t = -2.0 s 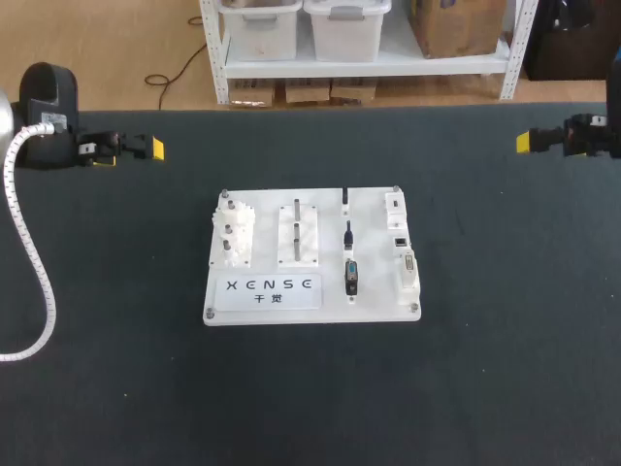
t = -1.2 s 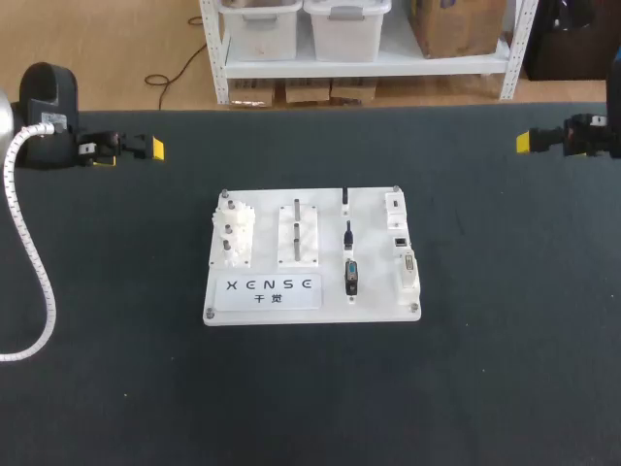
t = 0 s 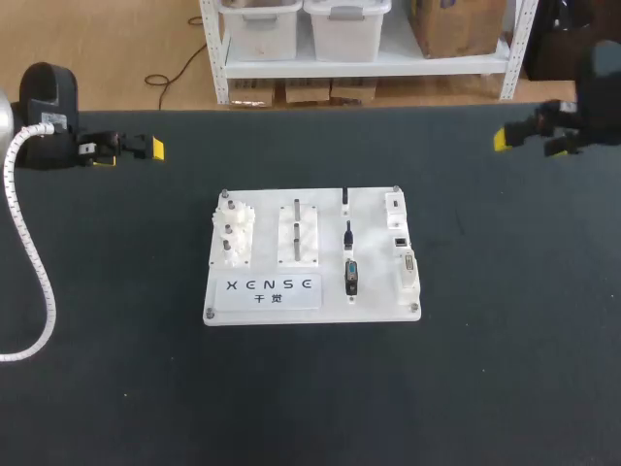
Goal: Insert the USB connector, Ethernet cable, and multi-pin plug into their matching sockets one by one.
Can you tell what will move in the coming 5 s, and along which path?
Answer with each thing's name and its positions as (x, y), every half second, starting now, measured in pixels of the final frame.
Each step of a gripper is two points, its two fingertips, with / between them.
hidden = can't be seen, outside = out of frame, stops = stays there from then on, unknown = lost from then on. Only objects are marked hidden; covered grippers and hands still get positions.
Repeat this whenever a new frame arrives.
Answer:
right gripper: (498, 143)/(552, 152) (413, 155)/(477, 155) (342, 165)/(411, 165) (334, 165)/(404, 165) (334, 170)/(403, 170) (330, 179)/(394, 178) (323, 187)/(380, 186) (324, 197)/(375, 196) (331, 199)/(365, 198) (333, 197)/(360, 196) (338, 198)/(354, 198)

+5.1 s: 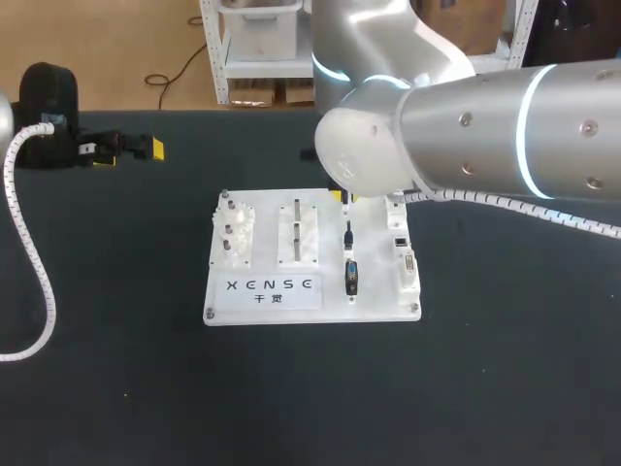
small black USB connector: (344, 196) (345, 195) (347, 185) (364, 186) (384, 190) (400, 193) stops
right gripper: (340, 198)/(352, 198) (340, 196)/(351, 196) (341, 186)/(353, 186) (358, 187)/(370, 187) (378, 191)/(390, 191) (395, 194)/(406, 194) stops

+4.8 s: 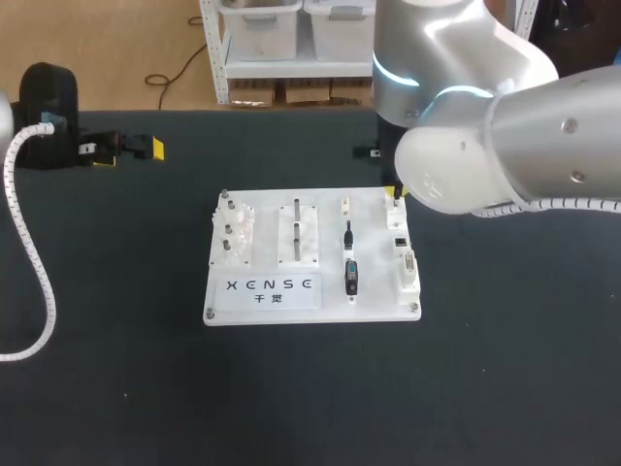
right gripper: (392, 193)/(404, 193) (394, 195)/(406, 195) (393, 196)/(404, 196) (389, 194)/(407, 194) (383, 188)/(415, 188) (370, 191)/(416, 191) (347, 208)/(405, 206) (334, 218)/(401, 217) (333, 218)/(400, 217) (333, 218)/(400, 217) (332, 227)/(396, 225)

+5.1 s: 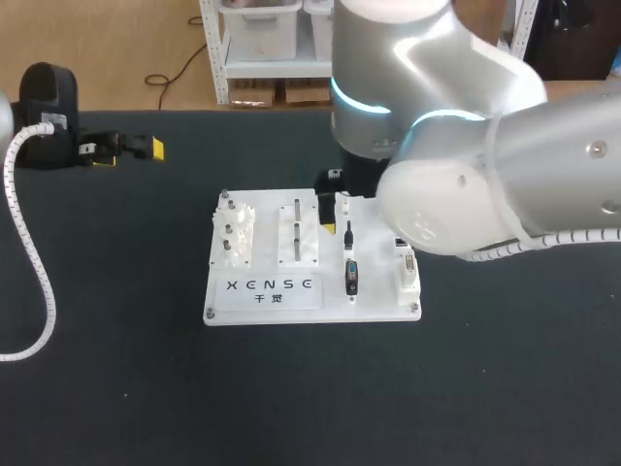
black Ethernet plug: (348, 236) (348, 236) (348, 236) (348, 236) (348, 236) (349, 236) (350, 233) (377, 222) (401, 226) (406, 228) (405, 230)
right gripper: (332, 231)/(394, 229) (324, 238)/(382, 236) (333, 241)/(376, 239) (337, 239)/(367, 238) (340, 238)/(361, 237) (343, 240)/(357, 239) (343, 238)/(358, 237) (371, 226)/(385, 225) (394, 230)/(408, 229) (399, 231)/(412, 231) (398, 233)/(412, 233)

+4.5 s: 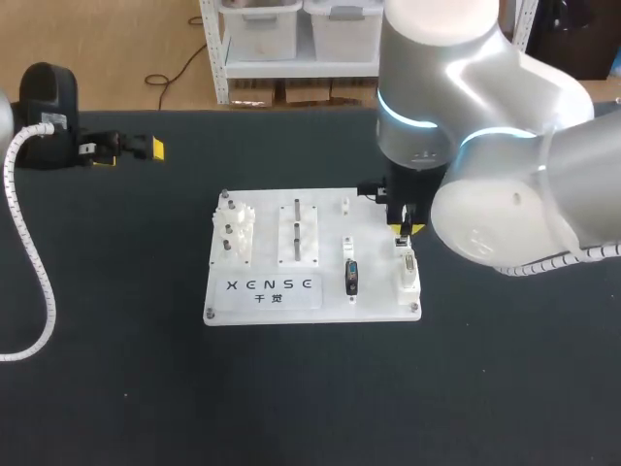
right gripper: (399, 231)/(412, 231) (398, 233)/(412, 233) (397, 235)/(412, 235) (397, 236)/(412, 236) (398, 237)/(412, 236) (397, 236)/(412, 235) (373, 236)/(420, 235) (340, 250)/(410, 249) (321, 270)/(393, 269) (326, 276)/(377, 275) (337, 279)/(366, 277)

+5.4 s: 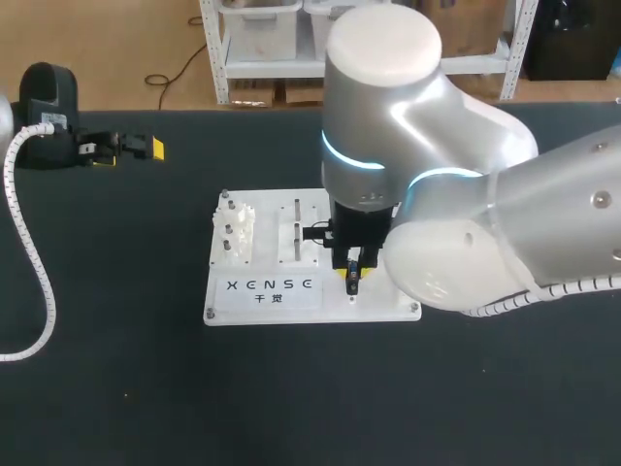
black and blue multi-pin plug: (352, 278) (352, 278) (352, 267) (370, 240) (393, 237) (407, 241) (413, 248) (413, 252) stops
right gripper: (343, 276)/(362, 275) (343, 277)/(362, 276) (343, 266)/(361, 265) (361, 239)/(379, 238) (384, 235)/(403, 234) (398, 239)/(416, 238) (405, 245)/(423, 244) (405, 250)/(423, 249) stops

